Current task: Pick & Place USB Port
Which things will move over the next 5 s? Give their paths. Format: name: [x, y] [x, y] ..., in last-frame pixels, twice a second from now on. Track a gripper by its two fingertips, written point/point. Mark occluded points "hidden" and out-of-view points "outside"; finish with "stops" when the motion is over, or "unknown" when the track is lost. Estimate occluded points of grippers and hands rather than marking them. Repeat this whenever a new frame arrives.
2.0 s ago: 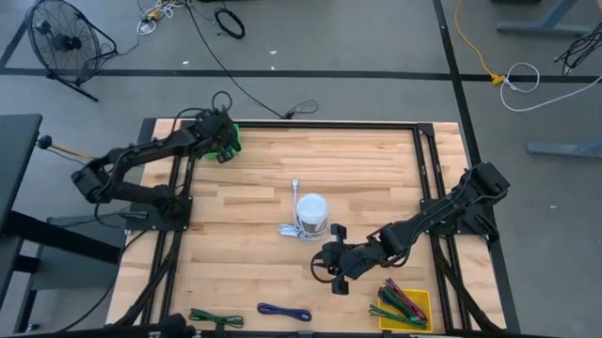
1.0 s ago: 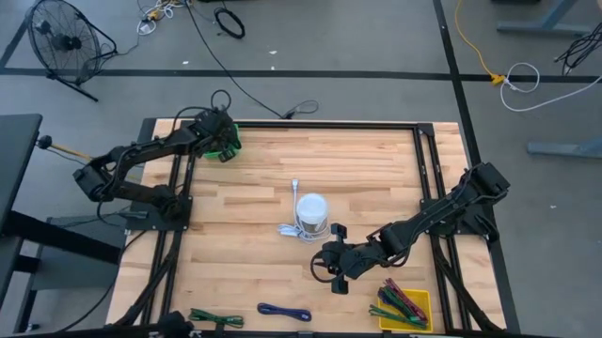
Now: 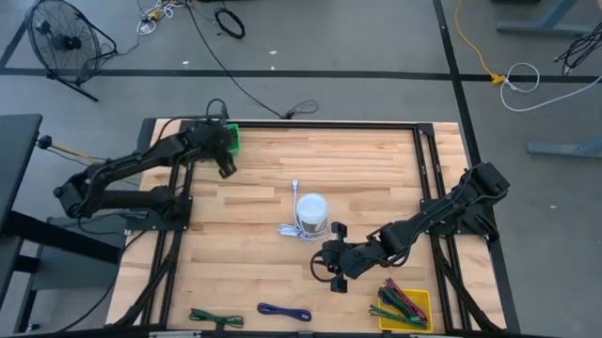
green bundled cable: [216, 318] [216, 318] [216, 318] [216, 318] [216, 318] [216, 318] [216, 318] [216, 318] [219, 297] [233, 264] [247, 238]
robot's left gripper: [229, 146]/[234, 154] [246, 188]/[247, 195] [241, 222]/[241, 231] [238, 262]/[237, 271] [231, 297]/[231, 305] [227, 313]/[227, 320] [225, 313]/[226, 322] [223, 317]/[223, 327] [227, 314]/[227, 316] [241, 263]/[242, 265] [253, 226]/[253, 228]
robot's right gripper: [314, 262]/[314, 257] [314, 261]/[314, 256] [314, 261]/[314, 256] [314, 261]/[314, 256] [314, 261]/[314, 256] [313, 262]/[313, 256] [312, 259]/[312, 254] [312, 259]/[312, 254] [312, 259]/[312, 254] [315, 258]/[315, 253] [314, 239]/[315, 234]

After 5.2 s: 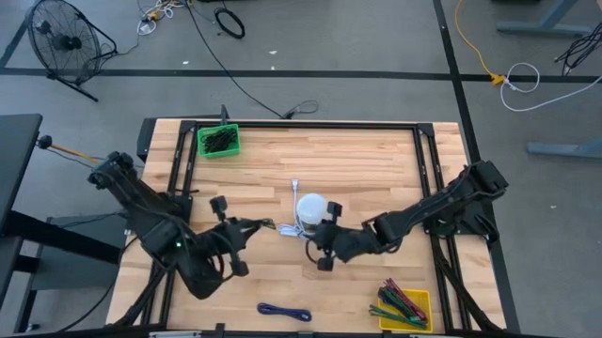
green bundled cable: [251, 229] [274, 214] [288, 208] [301, 201] [307, 189] [308, 186] [311, 186] [325, 186] [354, 214] [387, 253] [404, 283]
robot's left gripper: [261, 222]/[261, 224] [284, 211]/[284, 213] [301, 201]/[301, 203] [314, 197]/[314, 199] [313, 183]/[313, 185] [315, 186]/[315, 188] [318, 186]/[319, 189] [312, 178]/[312, 184] [296, 183]/[296, 189] stops
robot's right gripper: [305, 235]/[306, 229] [293, 221]/[293, 215] [300, 207]/[301, 197] [303, 200]/[304, 188] [308, 193]/[311, 181] [308, 194]/[310, 181] [308, 187]/[309, 186] [314, 182]/[314, 181] [345, 211]/[345, 210] [376, 261]/[376, 260] [401, 286]/[401, 285]

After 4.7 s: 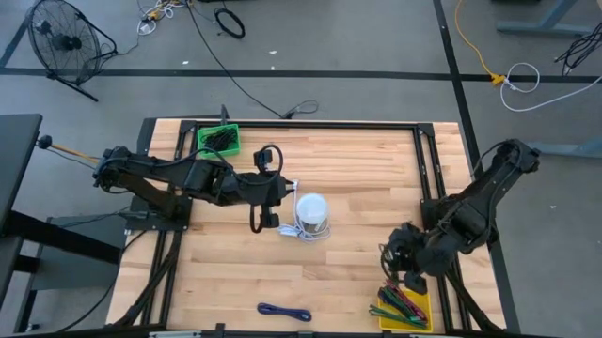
green bundled cable: [400, 268] [406, 293] [403, 303] [403, 305] [402, 306] [401, 307] [400, 308] stops
robot's left gripper: [293, 183]/[293, 189] [293, 183]/[293, 189] [293, 183]/[293, 189] [292, 183]/[293, 189] [292, 183]/[293, 189] [292, 183]/[293, 189] [292, 183]/[293, 189] [292, 183]/[293, 189] [293, 193]/[293, 199] [286, 218]/[286, 224] [275, 274]/[275, 279]
robot's right gripper: [388, 269]/[388, 269] [409, 297]/[409, 297] [411, 305]/[411, 305] [411, 307]/[411, 306] [410, 309]/[410, 308] [407, 312]/[407, 309] [411, 310]/[412, 306] [412, 314]/[415, 304] [398, 303]/[400, 293] [373, 281]/[374, 273] [344, 237]/[346, 230]

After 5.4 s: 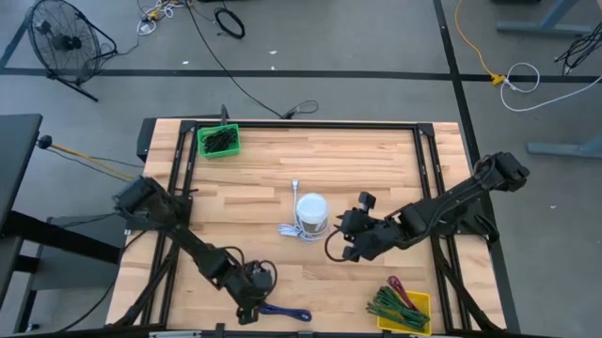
blue bundled cable: [284, 312] [283, 311] [287, 302] [292, 285] [293, 256] [305, 239] [306, 236] [306, 233] [307, 232] [307, 232] [316, 245]
robot's left gripper: [265, 299]/[264, 304] [263, 309]/[263, 313] [266, 308]/[266, 308] [273, 292]/[273, 292] [273, 263]/[273, 263] [284, 245]/[284, 245] [287, 236]/[287, 236] [285, 232]/[285, 232] stops
robot's right gripper: [334, 226]/[337, 219] [331, 221]/[334, 213] [332, 220]/[334, 213] [333, 220]/[335, 213] [332, 227]/[333, 219] [323, 242]/[323, 233] [315, 235]/[315, 218] [313, 239]/[312, 222] [312, 237]/[312, 226] [313, 234]/[313, 232] [327, 245]/[327, 244]

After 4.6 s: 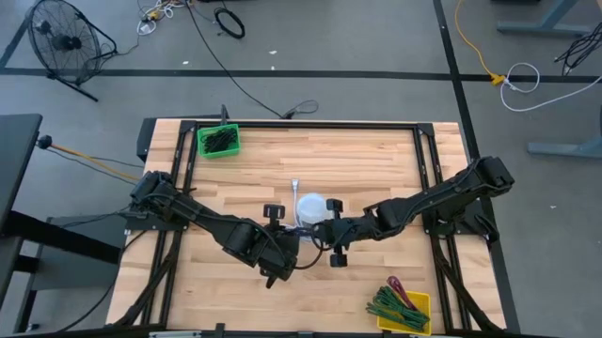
blue bundled cable: [308, 232] [318, 249] [347, 270] [376, 290] [400, 307] [399, 308] [399, 310] [399, 313] stops
robot's left gripper: [286, 233]/[286, 236] [289, 232]/[288, 235] [285, 232]/[285, 235] [284, 235]/[284, 238] [283, 238]/[283, 241] [283, 238]/[283, 241] [284, 238]/[284, 241] [284, 237]/[284, 240] [288, 224]/[288, 226] [303, 213]/[303, 213] [330, 202]/[330, 203]
robot's right gripper: [314, 236]/[313, 235] [330, 252]/[330, 250] [371, 285]/[371, 284] [407, 310]/[408, 309] [411, 317]/[411, 316] [409, 317]/[409, 316] [408, 320]/[410, 314] [405, 306]/[407, 300] [386, 248]/[388, 243] [382, 205]/[385, 200] [389, 191]/[389, 191]

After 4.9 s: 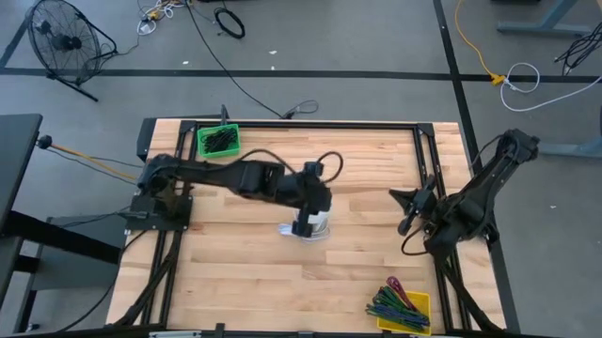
robot's left gripper: [328, 204]/[327, 205] [319, 186]/[319, 187] [277, 182]/[277, 183] [254, 180]/[254, 181] [245, 184]/[245, 185] [246, 187]/[246, 188] [245, 186]/[245, 187] [245, 186]/[245, 187] [236, 178]/[236, 179] [225, 171]/[225, 172] [224, 163]/[224, 164]
robot's right gripper: [388, 192]/[389, 191] [387, 195]/[387, 195] [382, 193]/[382, 193] [376, 183]/[376, 183] [373, 170]/[373, 170] [373, 169]/[373, 169] [374, 167]/[374, 167] [372, 172]/[373, 171] [379, 177]/[379, 176] [384, 187]/[384, 186] [383, 187]/[383, 186]

